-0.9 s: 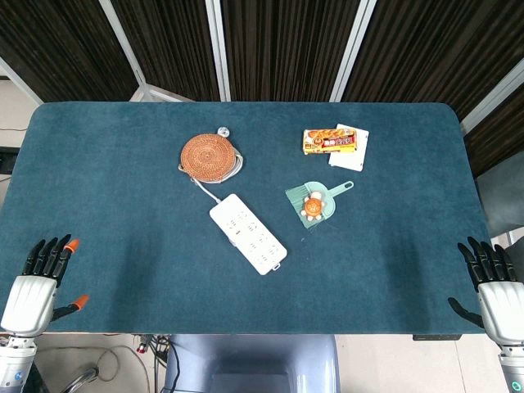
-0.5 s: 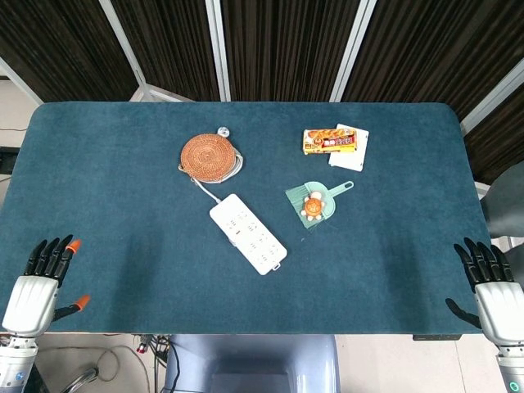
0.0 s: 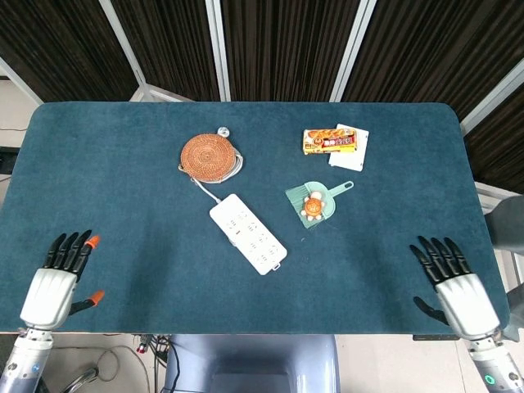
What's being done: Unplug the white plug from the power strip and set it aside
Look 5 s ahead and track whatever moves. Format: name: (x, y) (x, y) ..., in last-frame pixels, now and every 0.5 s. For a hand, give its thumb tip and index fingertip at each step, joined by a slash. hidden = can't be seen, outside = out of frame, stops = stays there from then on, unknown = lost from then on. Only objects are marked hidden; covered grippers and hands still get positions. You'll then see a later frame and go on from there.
left robot hand: (103, 292)/(98, 237) (159, 266)/(169, 210) (209, 261)/(228, 208) (228, 262)/(254, 212) (230, 260)/(256, 212) (233, 258)/(260, 212) (235, 254)/(259, 214) (234, 250)/(253, 218) (233, 249)/(251, 221) (236, 247)/(251, 223) (237, 246)/(251, 224)
right robot hand: (413, 298)/(410, 246) (354, 288)/(332, 255) (314, 291)/(288, 261) (296, 291)/(272, 264) (288, 291)/(264, 264) (283, 291)/(258, 263) (281, 291)/(257, 263) (283, 292)/(258, 264) stops

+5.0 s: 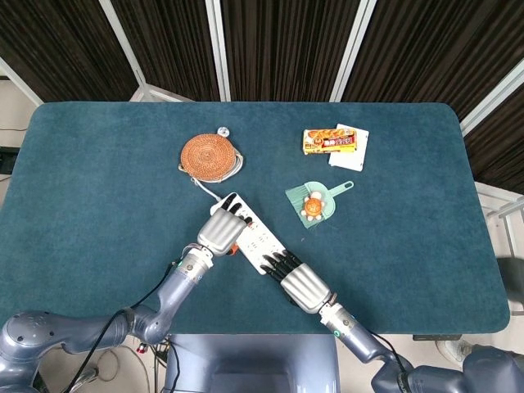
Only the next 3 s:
white plug: hidden hidden (245, 236) (254, 231) (237, 225) (195, 234) (183, 244)
left robot hand: (237, 246)/(251, 224) (237, 245)/(251, 223) (240, 247)/(256, 224) (250, 242)/(266, 217) (236, 235)/(250, 209) (192, 247)/(204, 214) (160, 258)/(166, 211)
right robot hand: (285, 292)/(260, 266) (284, 294)/(260, 267) (284, 295)/(260, 268) (283, 297)/(258, 271) (291, 286)/(265, 254) (332, 250)/(314, 216) (394, 249)/(386, 211)

